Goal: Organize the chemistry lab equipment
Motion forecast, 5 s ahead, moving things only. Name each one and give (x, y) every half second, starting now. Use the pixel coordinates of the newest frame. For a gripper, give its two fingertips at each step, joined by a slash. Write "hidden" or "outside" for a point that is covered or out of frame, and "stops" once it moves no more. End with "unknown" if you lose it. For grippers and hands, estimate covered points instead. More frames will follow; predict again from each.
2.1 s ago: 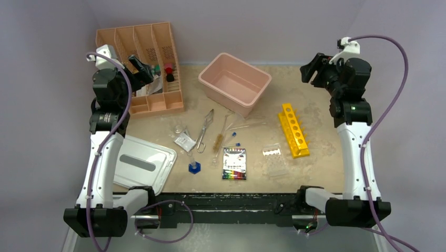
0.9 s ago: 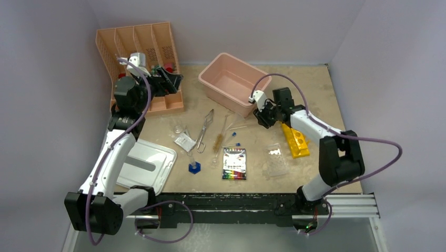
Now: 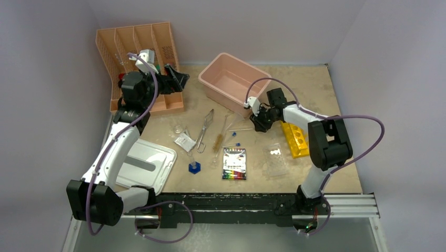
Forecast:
clear glass test tube: (246, 129) (244, 132) (243, 128) (242, 123) (241, 118) (246, 92) (247, 75) (247, 74) (248, 83) (248, 91) (247, 95)
robot's left gripper: (171, 76)/(188, 75) (171, 76)/(188, 75) (170, 76)/(187, 76) (166, 76)/(185, 76) (171, 82)/(188, 81) (209, 91)/(221, 90) (235, 94)/(240, 93) (246, 94)/(247, 94) (245, 98)/(247, 99) (241, 105)/(243, 106) (240, 108)/(242, 110)
robot's right gripper: (255, 130)/(257, 126) (248, 134)/(249, 130) (242, 136)/(243, 130) (242, 133)/(243, 130) (241, 120)/(242, 117) (243, 88)/(245, 87) (245, 74)/(247, 75) (244, 76)/(245, 77) (250, 76)/(259, 80) (253, 74)/(262, 80) (252, 82)/(254, 83)

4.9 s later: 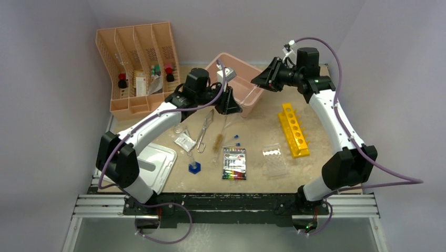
clear glass test tube: (247, 95) (247, 95) hidden hidden hidden hidden hidden hidden hidden (294, 102) (294, 102)
robot's left gripper: (240, 108)/(242, 110) (234, 99)/(244, 107) (207, 93)/(223, 96) (208, 92)/(223, 94) (208, 91)/(224, 94) (208, 92)/(223, 94) (208, 92)/(223, 95) (208, 92)/(223, 95) (207, 92)/(223, 94) (200, 90)/(218, 92) (189, 95)/(205, 93)
robot's right gripper: (252, 81)/(255, 84) (259, 79)/(262, 81) (300, 86)/(304, 86) (299, 88)/(303, 89) (297, 90)/(301, 90) (295, 91)/(298, 91) (297, 90)/(300, 90) (297, 89)/(301, 90) (292, 93)/(304, 95) (294, 74)/(310, 77) (243, 116)/(252, 115)

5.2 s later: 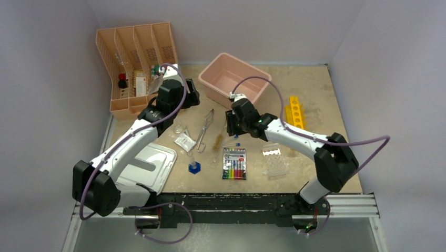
blue-capped tube: (231, 140) hidden hidden hidden hidden hidden hidden hidden (252, 116) stops
blue-capped tube: (232, 145) (232, 145) (232, 145) (232, 145) (232, 146) (237, 146) (249, 145) (247, 141) (245, 136) (247, 141) (248, 145)
robot's left gripper: (183, 96)/(198, 94) (180, 100)/(194, 97) (184, 102)/(198, 99) (184, 102)/(198, 99) (185, 102)/(199, 99) (193, 101)/(206, 99) (207, 105)/(219, 104) (225, 113)/(235, 114) (248, 119)/(253, 119) (251, 118)/(253, 119) (252, 119)/(253, 119)
robot's right gripper: (228, 130)/(236, 128) (225, 138)/(230, 137) (231, 141)/(239, 141) (229, 140)/(239, 141) (233, 136)/(240, 137) (240, 134)/(243, 134) (254, 130)/(256, 131) (252, 116)/(254, 117) (253, 111)/(255, 112) stops

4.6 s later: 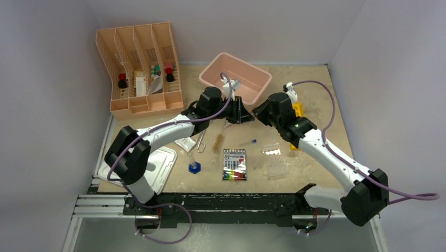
robot's left gripper: (251, 117)/(254, 118) (251, 119)/(252, 120) (247, 123)/(248, 124) (247, 122)/(249, 123) (247, 122)/(248, 123) (233, 106)/(241, 112) (224, 100)/(235, 104) (221, 100)/(232, 104) (221, 101)/(232, 105) (220, 104)/(231, 108) (220, 105)/(231, 109)
robot's right gripper: (254, 110)/(256, 112) (253, 108)/(260, 113) (253, 105)/(261, 112) (250, 112)/(254, 116) (249, 115)/(251, 116) (274, 110)/(276, 111) (279, 125)/(281, 125) (283, 135)/(285, 136) (283, 139)/(285, 139) (284, 134)/(286, 135) (282, 133)/(284, 134)

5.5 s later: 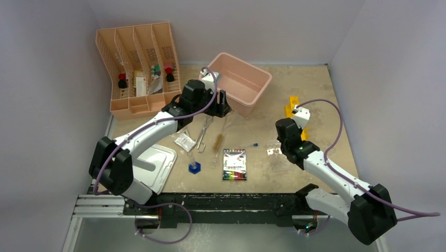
robot's left gripper: (220, 105)/(231, 109) (222, 106)/(233, 110) (250, 121)/(258, 128) (260, 129)/(263, 132) (263, 133)/(264, 135) (262, 135)/(262, 138) (254, 125)/(260, 134) (228, 104)/(239, 109) (213, 97)/(225, 99) stops
robot's right gripper: (285, 130)/(288, 131) (287, 129)/(289, 130) (272, 117)/(274, 118) (266, 116)/(267, 117) (263, 120)/(267, 123) (263, 127)/(266, 128) (272, 123)/(274, 124) (275, 127)/(277, 127) (272, 136)/(274, 136) (271, 139)/(273, 139) (273, 134)/(275, 135)

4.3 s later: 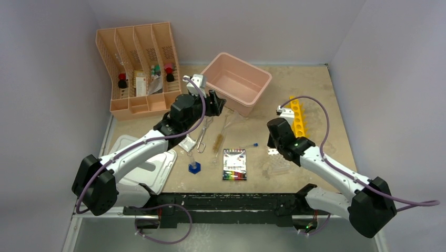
blue-capped tube: (249, 145) (249, 145) (249, 145) (249, 145) (249, 145) (249, 145) (249, 145) hidden hidden hidden (245, 117)
robot's left gripper: (213, 97)/(225, 99) (213, 98)/(225, 101) (213, 98)/(225, 101) (215, 102)/(226, 104) (215, 102)/(226, 104) (209, 101)/(224, 104) (195, 99)/(213, 98) (188, 101)/(207, 100) (187, 103)/(206, 103) (202, 112)/(218, 114) (230, 123)/(240, 127)
robot's right gripper: (271, 138)/(273, 138) (273, 137)/(275, 137) (271, 131)/(273, 132) (269, 131)/(271, 131) (266, 134)/(273, 135) (265, 123)/(276, 127) (254, 137)/(262, 141) (246, 140)/(254, 146) (246, 142)/(248, 144) (242, 130)/(244, 131) (244, 116)/(245, 117)

